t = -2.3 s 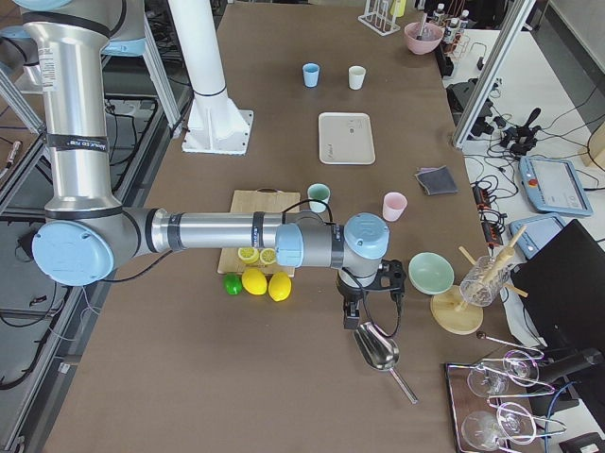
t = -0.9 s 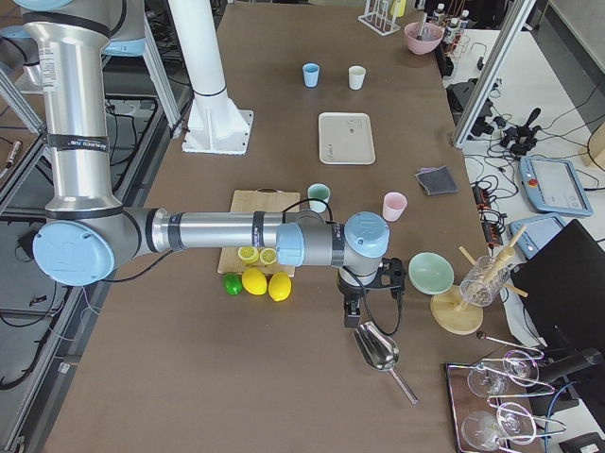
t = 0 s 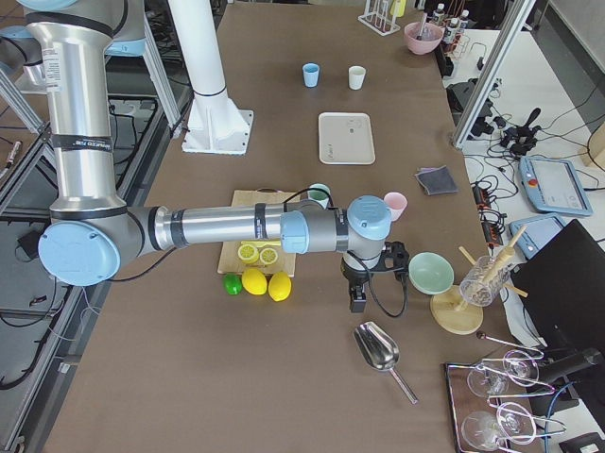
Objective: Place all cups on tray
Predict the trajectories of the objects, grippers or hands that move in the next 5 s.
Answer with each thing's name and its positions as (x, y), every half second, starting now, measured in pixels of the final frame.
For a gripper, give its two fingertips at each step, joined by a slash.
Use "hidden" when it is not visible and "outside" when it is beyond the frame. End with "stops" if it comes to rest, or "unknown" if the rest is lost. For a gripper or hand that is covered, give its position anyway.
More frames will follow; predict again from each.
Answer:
blue cup: (311, 75) (311, 75) (311, 75) (311, 75) (311, 75) (311, 75) (311, 75) (311, 75) (312, 73) (315, 71) (323, 85)
robot's left gripper: outside outside/(358, 7) (362, 13)/(360, 19) (341, 30)/(341, 36) (323, 46)/(321, 52) (313, 57)/(311, 63) (311, 60)/(310, 66) (312, 63)/(311, 67) (312, 66)/(312, 67) (316, 64)/(316, 64) (327, 79)/(327, 79)
robot's right gripper: (352, 272)/(355, 304) (357, 256)/(360, 287) (357, 243)/(360, 273) (360, 243)/(364, 272) (367, 226)/(370, 253) (373, 214)/(376, 241) (374, 213)/(376, 239) (374, 213)/(376, 239) (374, 213)/(376, 239) (373, 211)/(376, 237) (367, 194)/(368, 219)

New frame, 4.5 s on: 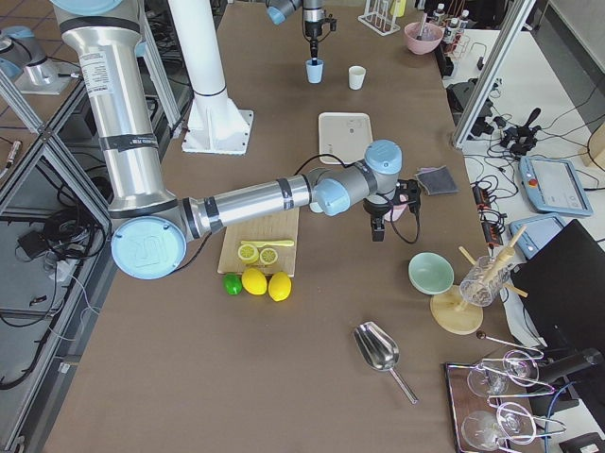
blue cup: (315, 71) (322, 84) (330, 98) (336, 109) (336, 112) (334, 116) (334, 117) (334, 117) hidden hidden hidden
green cup: (319, 197) (319, 197) (319, 197) (319, 197) (319, 197) (319, 197) (319, 197) (321, 191) (326, 179) (331, 166) (335, 156)
robot's left gripper: (316, 63)/(316, 63) (327, 78)/(327, 78) (330, 95)/(330, 96) (337, 101)/(337, 101) (333, 106)/(333, 106) (334, 101)/(335, 107) (336, 97)/(338, 105) (337, 95)/(339, 104) (338, 93)/(341, 103) (342, 89)/(344, 98) (362, 61)/(361, 70)
robot's right gripper: (374, 212)/(376, 238) (367, 195)/(368, 220) (352, 182)/(353, 206) (342, 177)/(341, 199) (339, 176)/(338, 198) (330, 186)/(329, 207) (319, 189)/(318, 210) (317, 195)/(317, 214) (319, 195)/(319, 201) (328, 178)/(328, 178) (342, 148)/(342, 149)

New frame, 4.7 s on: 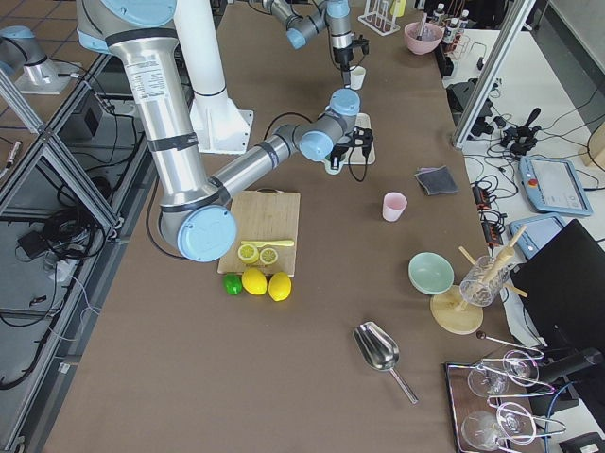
white cup: (356, 77) (356, 77) (356, 77) hidden hidden hidden (357, 78) (359, 78) (361, 88) (361, 102) (361, 109)
green cup: (334, 160) (336, 151) (338, 142) (339, 142) (339, 143) (339, 143) (339, 143) hidden hidden (339, 143) (339, 143)
robot's left gripper: (350, 78)/(351, 87) (372, 45)/(370, 55) (375, 35)/(372, 44) (372, 37)/(370, 46) (368, 50)/(366, 58) (362, 58)/(360, 66) (354, 66)/(353, 73) (356, 73)/(356, 73) (363, 77)/(363, 78) (358, 98)/(358, 98) (355, 107)/(355, 107)
robot's right gripper: (335, 162)/(335, 163) (345, 142)/(344, 142) (339, 144)/(339, 144) (339, 144)/(338, 146) (348, 126)/(345, 142) (364, 123)/(358, 143) (378, 136)/(373, 157) (392, 154)/(389, 176) (400, 184)/(400, 208) (396, 202)/(396, 226) (396, 202)/(396, 226)

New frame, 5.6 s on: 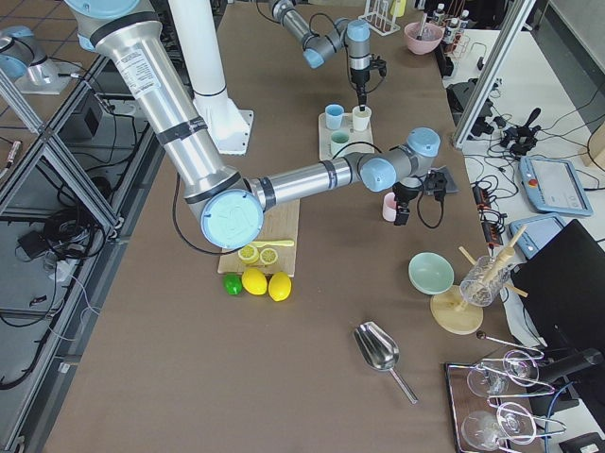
pink cup: (394, 206) (394, 206) (394, 206) (393, 204) (392, 203) (397, 179) (382, 149) (374, 141) (368, 139) (363, 138) (363, 138)
robot's left gripper: (362, 104)/(362, 108) (373, 79)/(375, 88) (382, 63)/(383, 72) (384, 59)/(385, 69) (384, 59)/(385, 69) (384, 54)/(385, 64) (386, 38)/(384, 47) (387, 32)/(385, 41) (386, 31)/(384, 40) (386, 28)/(383, 36) (377, 18)/(374, 26)
robot's right gripper: (396, 202)/(397, 224) (394, 199)/(394, 221) (394, 203)/(395, 224) (388, 207)/(390, 225) (391, 209)/(391, 213) (396, 179)/(396, 180) (382, 153)/(382, 153) (364, 140)/(364, 141) (366, 134)/(364, 143) (378, 142)/(375, 160) (377, 197)/(379, 219)

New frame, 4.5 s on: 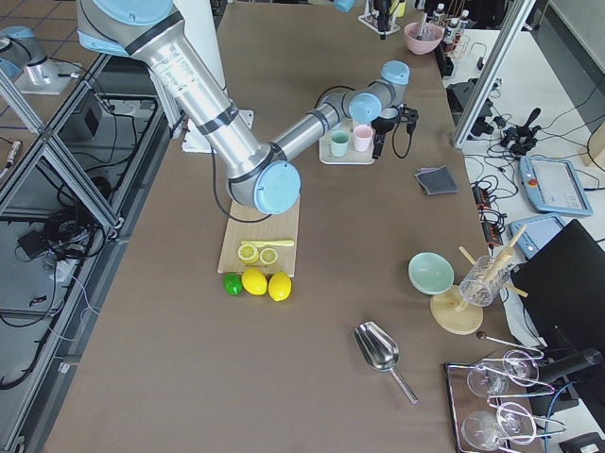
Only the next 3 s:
robot's left gripper: (387, 29)/(384, 37) (377, 19)/(375, 27) (369, 3)/(366, 12) outside outside stops
robot's right gripper: (378, 139)/(375, 157) (377, 194)/(379, 217) (365, 244)/(370, 271) (349, 279)/(354, 311) (349, 283)/(352, 316) (343, 277)/(344, 309) (340, 279)/(341, 311)

